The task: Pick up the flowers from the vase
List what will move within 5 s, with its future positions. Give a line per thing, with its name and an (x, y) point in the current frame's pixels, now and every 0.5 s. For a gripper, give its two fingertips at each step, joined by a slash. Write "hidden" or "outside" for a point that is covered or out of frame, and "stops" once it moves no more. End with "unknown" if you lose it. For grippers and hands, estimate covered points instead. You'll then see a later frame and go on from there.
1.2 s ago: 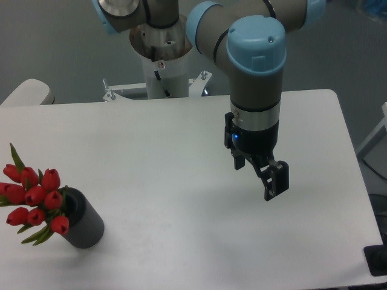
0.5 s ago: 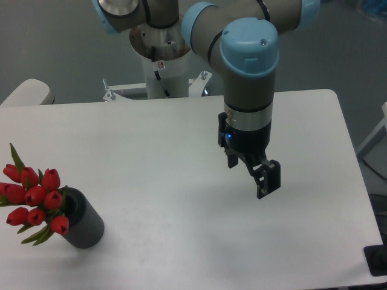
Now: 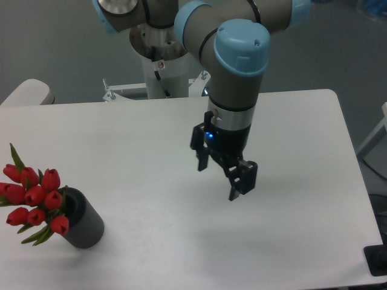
bouquet of red tulips: (35, 201) (35, 201) (35, 201) (35, 201) (35, 201) (35, 201) (35, 201) (35, 201) (34, 200) (32, 198) (28, 196)
gripper: (232, 197)/(202, 170) (195, 190)/(165, 163) (149, 187)/(121, 160) (105, 191)/(80, 160) (88, 200)/(61, 169) (80, 205)/(55, 173) (70, 212)/(47, 180) (64, 213)/(42, 180) (61, 214)/(40, 182) (55, 213)/(40, 189) (53, 212)/(40, 191)

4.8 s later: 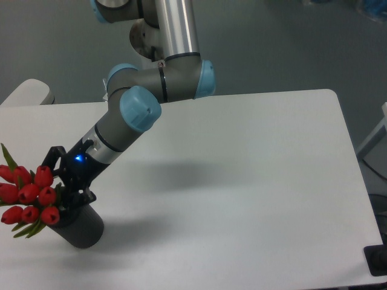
bouquet of red tulips: (29, 197) (26, 196) (25, 194) (24, 190) (24, 186) (26, 179) (21, 165) (15, 147) (31, 148) (77, 167) (131, 178)
gripper: (54, 212)/(41, 191) (51, 210)/(41, 193) (49, 207)/(41, 195) (47, 204)/(40, 192) (49, 201)/(40, 189) (49, 195)/(39, 183) (37, 182)/(26, 170) (20, 168)/(9, 155) (33, 165)/(20, 153) (119, 202)/(105, 191) (178, 223)/(164, 213)

